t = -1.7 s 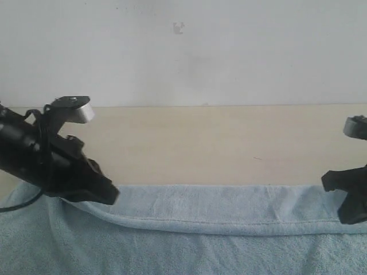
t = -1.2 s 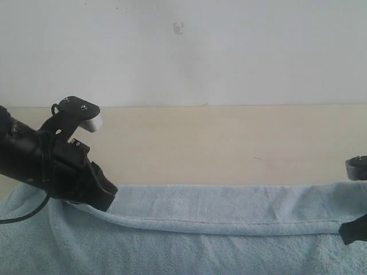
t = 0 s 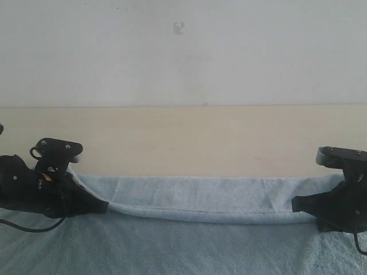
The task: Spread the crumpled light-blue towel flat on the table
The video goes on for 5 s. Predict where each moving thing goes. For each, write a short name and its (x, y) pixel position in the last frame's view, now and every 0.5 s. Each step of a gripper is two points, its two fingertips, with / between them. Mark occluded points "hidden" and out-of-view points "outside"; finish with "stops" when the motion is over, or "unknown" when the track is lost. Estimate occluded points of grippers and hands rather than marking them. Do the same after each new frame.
light-blue towel: (183, 230) (183, 227) (183, 223) (183, 220) stops
robot's left gripper: (79, 207)/(81, 207) (89, 185)/(91, 185) (73, 115)/(76, 115) (128, 138)/(130, 138) (132, 134)/(134, 135) (131, 134)/(134, 134) (131, 134)/(134, 134) (131, 134)/(134, 134) (131, 132)/(134, 133) (69, 143)/(73, 144) (66, 153)/(94, 148)
robot's right gripper: (322, 228)/(322, 228) (323, 204)/(323, 204) outside (360, 186)/outside (356, 200)/outside (362, 201)/(365, 202) (362, 192)/(362, 192) outside (363, 153)/(364, 153) (330, 164)/(336, 167) (340, 167)/(364, 174)

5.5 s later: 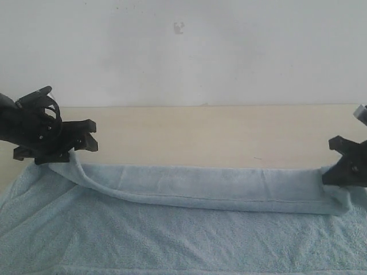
light-blue towel: (183, 220) (186, 215) (185, 214) (186, 213) (185, 213) (184, 214) (183, 214) (183, 214) (183, 214) (184, 211) (184, 193)
robot's left gripper: (68, 157)/(95, 147) (68, 156)/(95, 146) (67, 134)/(94, 130) (80, 167)/(94, 166) (18, 198)/(39, 201) outside/(12, 239) outside/(1, 242) outside/(4, 244) outside/(6, 255) outside outside
robot's right gripper: (324, 181)/(326, 182) (344, 149)/(344, 149) (331, 150)/(331, 150) (314, 135)/(331, 147) (350, 163)/outside (351, 224)/outside (362, 225)/outside outside outside outside outside

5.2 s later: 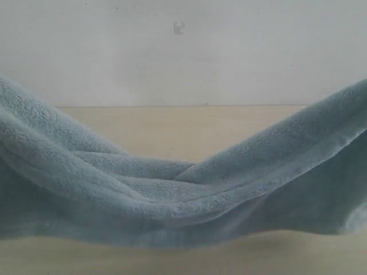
light-blue towel: (185, 186) (190, 134) (183, 197) (182, 208) (182, 209) (182, 209) (182, 209) (182, 208) (181, 207) (180, 206) (180, 204)
robot's left gripper: outside outside outside outside outside/(9, 211) (15, 149)/(17, 149) (23, 170)/(25, 170) (34, 166)/(35, 166) (31, 164)/(33, 164) (32, 130)/(34, 130) (48, 139)/(50, 139)
robot's right gripper: outside outside outside outside outside outside (330, 149)/(330, 150) (333, 164)/(333, 164) (341, 158)/(342, 159) (330, 133)/(331, 133) (322, 152)/(322, 152)

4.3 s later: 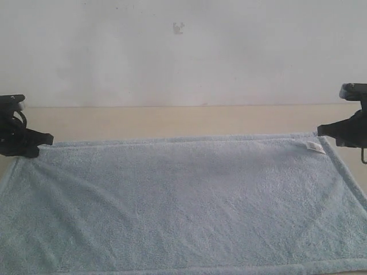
robot's left gripper: (32, 154)/(33, 154) (31, 140)/(33, 140) (55, 128)/(56, 128) outside outside outside outside outside outside outside outside
robot's right gripper: (337, 141)/(337, 141) (320, 153)/(320, 153) (321, 143)/(321, 143) (307, 121)/(308, 122) outside outside outside outside stops

